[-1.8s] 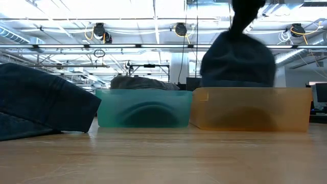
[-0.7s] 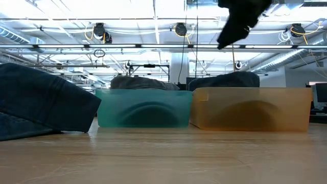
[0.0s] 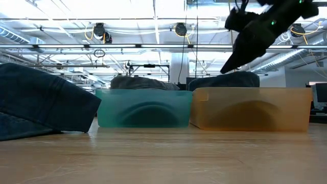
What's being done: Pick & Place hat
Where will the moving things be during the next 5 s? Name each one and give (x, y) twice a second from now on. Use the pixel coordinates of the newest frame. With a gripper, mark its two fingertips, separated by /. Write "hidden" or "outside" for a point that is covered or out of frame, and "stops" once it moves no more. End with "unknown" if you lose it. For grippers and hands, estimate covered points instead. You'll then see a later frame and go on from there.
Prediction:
navy baseball cap: (228, 91) (228, 93) (227, 98) stops
robot's left gripper: outside outside outside outside outside outside (72, 1)/outside outside outside outside outside
robot's right gripper: (224, 67)/(224, 67) (223, 79)/(223, 79) (215, 100)/(215, 100) (213, 91)/(213, 91) (210, 59)/(210, 59) (207, 19)/(207, 29) (209, 13)/(208, 23) (209, 13)/(208, 23) (213, 3)/(207, 19) outside/(208, 16) outside/(208, 14)

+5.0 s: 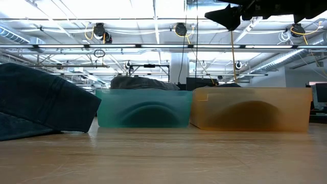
navy baseball cap: (41, 103) (41, 103) (41, 103) (47, 105) (54, 108) (48, 105) (64, 76) (100, 32) (132, 5) (156, 6) (181, 6)
robot's right gripper: outside/(208, 14) outside/(208, 12) outside/(208, 12) outside/(208, 7) outside/(209, 5) outside outside outside outside outside outside

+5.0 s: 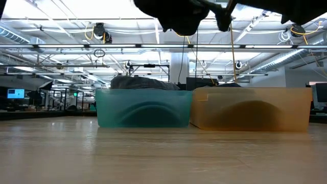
navy baseball cap: (181, 6) (183, 8) (184, 12) (183, 18) (183, 24) (187, 22) (195, 5) hidden hidden hidden hidden
robot's left gripper: outside outside (151, 7)/(151, 8) (150, 11)/(150, 12) (147, 20)/(147, 20) (150, 29)/(152, 32) (140, 19)/(148, 18) (147, 4)/outside outside outside outside
robot's right gripper: outside outside outside outside/(190, 13) outside/(189, 11) (190, 4)/(190, 4) outside outside outside outside outside

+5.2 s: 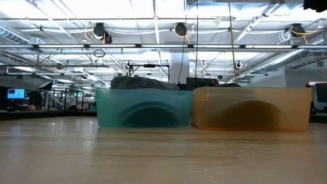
navy baseball cap: hidden hidden (179, 4) (177, 3) (177, 1) (178, 1) (180, 3) (179, 7) (185, 10) (213, 7) (245, 17)
robot's right gripper: outside outside outside outside outside/(221, 11) outside/(203, 8) outside/(196, 11) outside outside outside outside

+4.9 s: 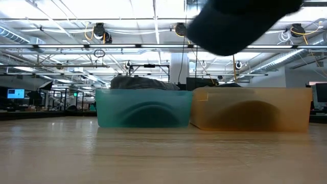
navy baseball cap: (240, 16) (260, 25) (241, 37) (249, 35) (249, 46) (235, 61) (223, 75) (223, 76) (222, 79) (222, 84) (221, 91)
robot's right gripper: outside outside outside outside outside (231, 19)/(231, 19) (218, 49)/(218, 49) (217, 34)/(213, 34) (217, 34)/(215, 38) (218, 70)/(218, 70) (218, 91)/(218, 91)

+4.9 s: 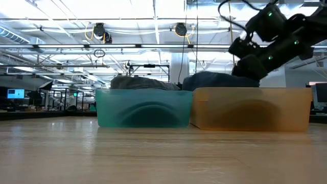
robot's left gripper: outside outside outside outside outside outside (82, 13)/(73, 3) (80, 30)/(71, 20) (79, 41)/(70, 32) (79, 43)/(71, 35) (68, 47)/(45, 40)
robot's right gripper: (219, 85)/(219, 85) (216, 101)/(216, 101) (213, 62)/(213, 62) (217, 14)/(217, 14) (232, 6)/(232, 6) (246, 12)/(246, 13) (256, 22)/(256, 22) (253, 35)/(253, 35) (253, 45)/(253, 45) (249, 62)/(249, 62) (251, 74)/(251, 74)

